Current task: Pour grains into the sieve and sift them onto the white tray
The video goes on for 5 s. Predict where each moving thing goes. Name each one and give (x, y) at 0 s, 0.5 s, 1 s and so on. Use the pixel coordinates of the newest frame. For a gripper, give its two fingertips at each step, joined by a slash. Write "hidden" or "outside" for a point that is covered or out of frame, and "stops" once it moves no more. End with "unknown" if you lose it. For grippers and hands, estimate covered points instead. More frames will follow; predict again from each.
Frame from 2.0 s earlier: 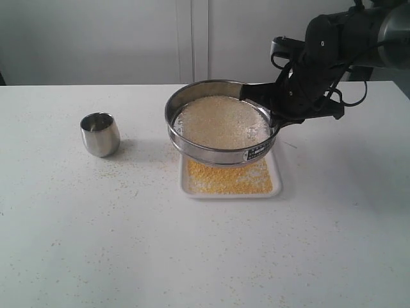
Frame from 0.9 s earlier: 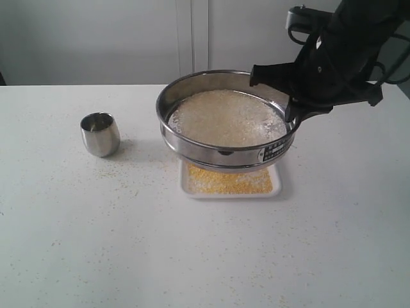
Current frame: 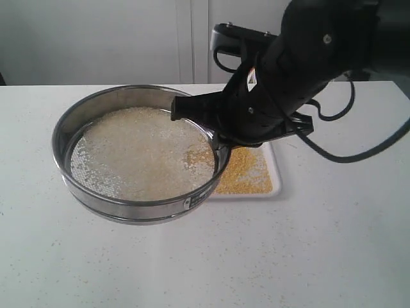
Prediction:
round metal sieve: (142, 154) (118, 189) (111, 207) (114, 222) (114, 225) stops
robot's right gripper: (212, 144)/(216, 145) (180, 172)/(184, 172) (167, 186)/(170, 185) (169, 201)/(172, 200) (168, 202)/(174, 201) (159, 201)/(179, 199) (156, 172)/(178, 171) (170, 160)/(170, 160) (205, 140)/(205, 140) (285, 133)/(285, 133) (365, 108)/(365, 108)

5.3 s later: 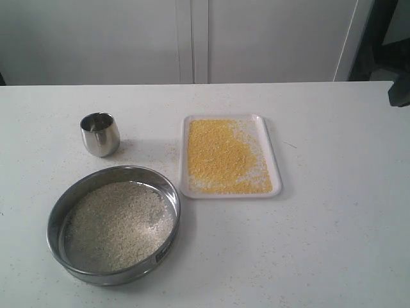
robot's right gripper: (392, 98)/(392, 98) outside outside outside outside outside outside outside outside outside outside

